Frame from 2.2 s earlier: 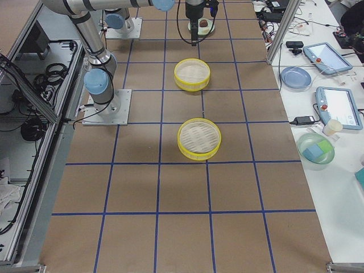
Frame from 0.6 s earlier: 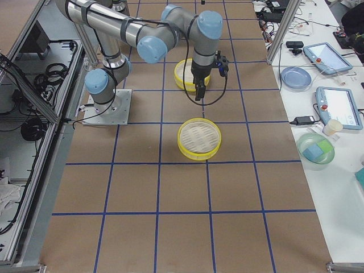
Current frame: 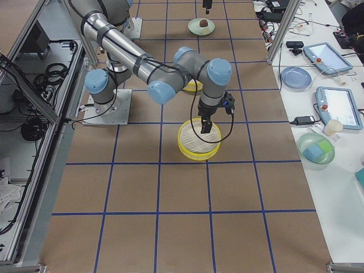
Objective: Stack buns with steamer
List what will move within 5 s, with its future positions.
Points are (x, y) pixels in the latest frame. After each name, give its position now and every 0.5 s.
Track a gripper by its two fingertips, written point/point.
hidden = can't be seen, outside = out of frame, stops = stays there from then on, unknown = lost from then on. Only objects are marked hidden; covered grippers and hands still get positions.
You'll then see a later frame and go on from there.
yellow steamer basket: (199, 139) (199, 139) (199, 139) (197, 130) (195, 122) (192, 111) (188, 97) (188, 97) (190, 96) (192, 91) (193, 86)
left gripper: (204, 134)/(208, 130) (205, 148)/(209, 144) (206, 162)/(210, 157) (203, 151)/(206, 147) (200, 140)/(202, 137) (197, 128)/(198, 126) (192, 112)/(193, 110) (192, 112)/(193, 110) (193, 110)/(194, 108) (194, 105)/(196, 103) (196, 100)/(198, 98)
right gripper: (205, 8)/(208, 14) (204, 17)/(208, 23) (204, 25)/(208, 31) (204, 24)/(207, 29) (204, 24)/(207, 28) (203, 24)/(205, 27) (200, 28)/(203, 31) (197, 39)/(199, 42) (193, 48)/(196, 51) (192, 51)/(195, 54) (195, 44)/(198, 48)

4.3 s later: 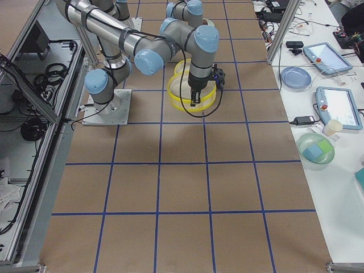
yellow steamer basket: (192, 93) (193, 87) (194, 82) (195, 75) (196, 66) (196, 65) (194, 66) stops
left gripper: (194, 106)/(195, 104) (196, 101)/(197, 99) (198, 96)/(199, 94) (199, 88)/(200, 86) (199, 77)/(201, 75) (198, 76)/(200, 74) (198, 77)/(199, 75) (197, 79)/(199, 77) (197, 78)/(199, 76) (197, 77)/(201, 74) (198, 76)/(202, 72)
right gripper: (192, 52)/(195, 56) (194, 46)/(197, 50) (197, 40)/(199, 44) (200, 32)/(203, 35) (206, 21)/(208, 24) (206, 20)/(208, 23) (205, 21)/(207, 24) stops

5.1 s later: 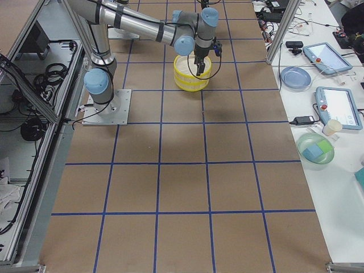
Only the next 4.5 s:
left gripper: (198, 76)/(202, 72) (198, 51)/(201, 47) (199, 35)/(201, 31) (201, 37)/(203, 33) (204, 38)/(205, 35) (205, 40)/(206, 36) stops
right gripper: (203, 21)/(205, 24) (201, 23)/(204, 27) (199, 28)/(202, 32) (197, 38)/(202, 42) (194, 48)/(201, 52) (197, 41)/(203, 45) (200, 26)/(205, 30) outside outside outside

